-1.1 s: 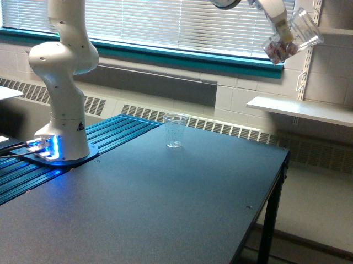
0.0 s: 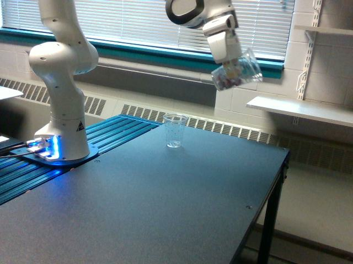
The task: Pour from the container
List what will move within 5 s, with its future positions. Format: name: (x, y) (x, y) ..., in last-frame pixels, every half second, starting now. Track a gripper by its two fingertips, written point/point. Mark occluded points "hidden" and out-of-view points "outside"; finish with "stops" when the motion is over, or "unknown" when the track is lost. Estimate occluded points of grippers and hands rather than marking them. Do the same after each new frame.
clear plastic container: (237, 71) (206, 74) (188, 72) (179, 74) (168, 81) (161, 88) (158, 96) (158, 100) (160, 98) (160, 100) (159, 102)
small colorful pieces: (227, 82) (199, 82) (179, 80) (171, 82) (161, 87) (154, 93) (151, 100) (151, 103) (153, 102) stops
gripper: (233, 76)/(234, 76) (205, 78)/(205, 77) (187, 75)/(186, 75) (177, 78)/(177, 78) (166, 84)/(165, 84) (160, 90)/(159, 90) (156, 98)/(156, 98) (156, 102)/(155, 102) (158, 100)/(158, 99) (157, 101)/(157, 101) (157, 103)/(157, 103)

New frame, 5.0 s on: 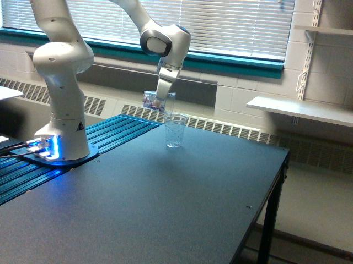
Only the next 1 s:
small colorful pieces: (154, 104) (161, 106) (176, 137)

